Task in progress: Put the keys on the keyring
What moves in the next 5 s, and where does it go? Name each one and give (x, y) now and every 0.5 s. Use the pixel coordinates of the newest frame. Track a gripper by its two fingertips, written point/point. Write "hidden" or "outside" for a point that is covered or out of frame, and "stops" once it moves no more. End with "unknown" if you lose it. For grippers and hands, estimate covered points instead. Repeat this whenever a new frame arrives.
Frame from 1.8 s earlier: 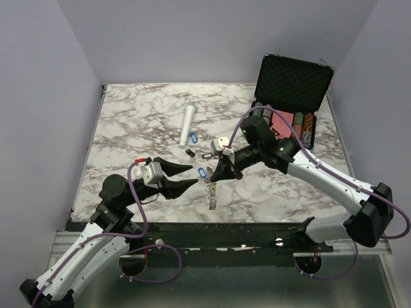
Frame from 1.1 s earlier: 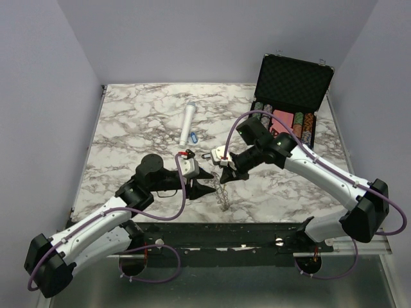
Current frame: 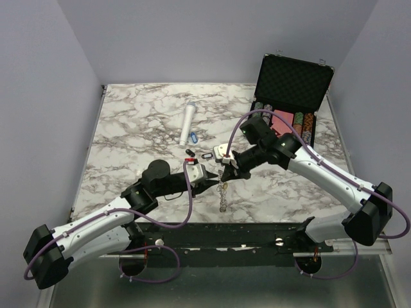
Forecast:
large metal keyring disc with wire loops: (222, 191) (222, 189) (221, 190) (219, 190) (216, 185) (216, 178) (215, 174) (215, 172) (215, 173) (214, 173) (213, 177)
small key with yellow tag: (225, 186) (225, 186) (224, 186) (223, 186) (220, 180) (220, 172) (218, 168) (217, 167) (217, 167) (217, 169) (217, 173)
robot's left gripper: (219, 177)/(220, 181) (221, 178)/(221, 181) (221, 182)/(221, 182) (217, 183)/(217, 183) (216, 171)/(216, 171) (215, 165)/(215, 165) (214, 161)/(214, 161) (214, 162)/(214, 162) (214, 161)/(214, 161) (213, 162)/(213, 162) (212, 168)/(212, 168)
robot's right gripper: (221, 180)/(221, 180) (222, 180)/(222, 180) (222, 181)/(222, 181) (223, 182)/(221, 173) (227, 181)/(225, 168) (223, 169)/(223, 159) (218, 164)/(219, 155) (219, 160)/(220, 157) (219, 160)/(219, 160) (219, 165)/(219, 165) (222, 166)/(221, 157)

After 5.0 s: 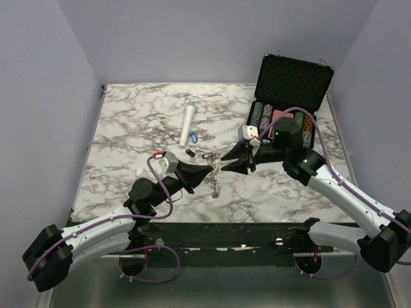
large metal keyring disc with wire loops: (213, 176) (213, 190) (215, 186) (215, 187) (215, 189) (214, 187) stops
small key with yellow tag: (217, 172) (217, 183) (219, 183) (220, 183) (219, 183) stops
robot's left gripper: (212, 167)/(212, 167) (214, 177)/(214, 177) (215, 177)/(215, 177) (216, 176)/(216, 176) (216, 175)/(216, 175) (215, 175)/(215, 175) (214, 176)/(214, 176) (213, 176)/(213, 176) stops
robot's right gripper: (221, 167)/(221, 159) (220, 175)/(219, 167) (219, 175)/(218, 172) (218, 175)/(218, 174) (218, 177)/(217, 173) (217, 176)/(217, 173) (217, 175)/(216, 169) (217, 178)/(216, 173) (215, 177)/(214, 175) stops

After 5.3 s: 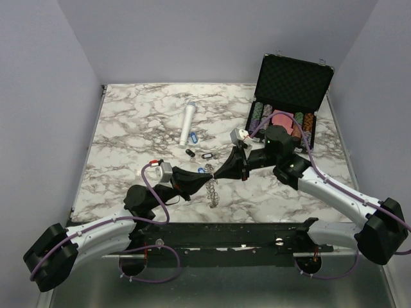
large metal keyring disc with wire loops: (211, 185) (217, 184) (227, 183) (227, 182) (226, 182) (226, 182) (225, 182) (221, 185) (215, 189) (210, 178) (209, 175)
small key with yellow tag: (216, 182) (221, 178) (231, 178) (231, 179) (231, 179) (231, 179) (230, 180) (225, 183) (219, 183) (213, 173) (212, 169)
robot's left gripper: (212, 174)/(212, 174) (201, 166)/(209, 183) (211, 168)/(219, 182) (222, 170)/(225, 178) (224, 172)/(226, 177) (226, 173)/(227, 175) (228, 174)/(228, 174) (224, 177)/(224, 177) (213, 177)/(213, 177) (209, 165)/(209, 165) (208, 163)/(208, 163)
robot's right gripper: (214, 175)/(214, 175) (218, 172)/(218, 172) (228, 173)/(228, 173) (228, 173)/(228, 173) (228, 173)/(228, 173) (228, 173)/(228, 173) (227, 173)/(227, 173) (228, 176)/(227, 172) (230, 184)/(225, 172) (218, 172)/(216, 161) (213, 164)/(213, 161)

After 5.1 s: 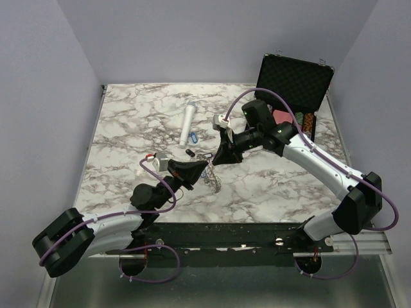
large metal keyring disc with wire loops: (209, 174) (205, 174) (201, 174) (206, 180) (213, 186) (213, 185) (212, 183) (212, 180) stops
small key with yellow tag: (211, 168) (208, 167) (206, 167) (212, 174) (216, 178) (217, 178) (216, 177) stops
robot's left gripper: (207, 160)/(207, 160) (205, 157)/(205, 157) (204, 154)/(204, 154) (209, 165)/(209, 165) (214, 171)/(214, 171) (215, 170)/(215, 170) (214, 168)/(214, 168) (214, 166)/(214, 166) stops
robot's right gripper: (213, 163)/(213, 163) (211, 161)/(211, 161) (206, 163)/(206, 162) (218, 163)/(216, 154) (220, 173)/(217, 166) (217, 171)/(215, 167) stops

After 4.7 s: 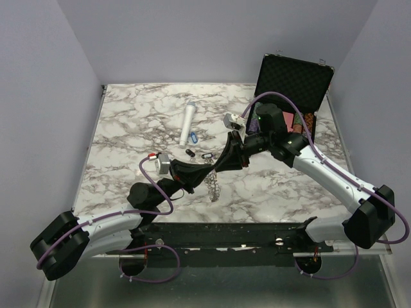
large metal keyring disc with wire loops: (212, 180) (211, 179) (211, 179) (211, 179) (219, 179) (223, 175) stops
small key with yellow tag: (215, 175) (215, 174) (214, 174) (215, 175) (221, 173) (227, 169) stops
robot's left gripper: (213, 165)/(213, 165) (213, 164)/(213, 164) (213, 164)/(213, 164) (212, 164)/(212, 164) (194, 154)/(204, 172) (211, 162)/(218, 174) (218, 159)/(221, 168) (223, 162)/(225, 167) (224, 161)/(225, 162) stops
robot's right gripper: (215, 170)/(214, 167) (215, 171)/(214, 168) (214, 170)/(213, 167) (213, 168)/(213, 168) (222, 167)/(222, 167) (227, 162)/(227, 162) (227, 164)/(227, 164) (226, 163)/(226, 163) (226, 164)/(226, 164) (226, 164)/(226, 164) (227, 168)/(224, 161)

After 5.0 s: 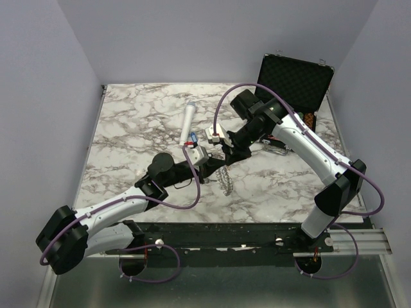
large metal keyring disc with wire loops: (222, 175) (213, 165) (209, 158) (209, 158) (204, 159) (206, 158) (206, 159) (203, 164) (209, 170) stops
small key with yellow tag: (228, 169) (216, 160) (207, 153) (206, 150) (207, 151) (207, 150) (206, 152) (209, 158) (211, 162) (211, 165) (211, 167)
robot's left gripper: (225, 161)/(225, 161) (209, 157)/(209, 157) (201, 142)/(201, 142) (202, 141)/(202, 141) (201, 140)/(201, 140) (201, 140)/(201, 140) (201, 141)/(201, 141) (205, 146)/(205, 146) (207, 152)/(207, 152) (207, 154)/(207, 154) (208, 156)/(208, 156)
robot's right gripper: (226, 165)/(226, 163) (225, 163)/(221, 153) (214, 147)/(212, 136) (208, 146)/(207, 138) (207, 146)/(206, 143) (206, 147)/(206, 147) (205, 148)/(205, 148) (208, 153)/(207, 150) (212, 155)/(210, 148) (212, 165)/(210, 160) (213, 167)/(210, 162)

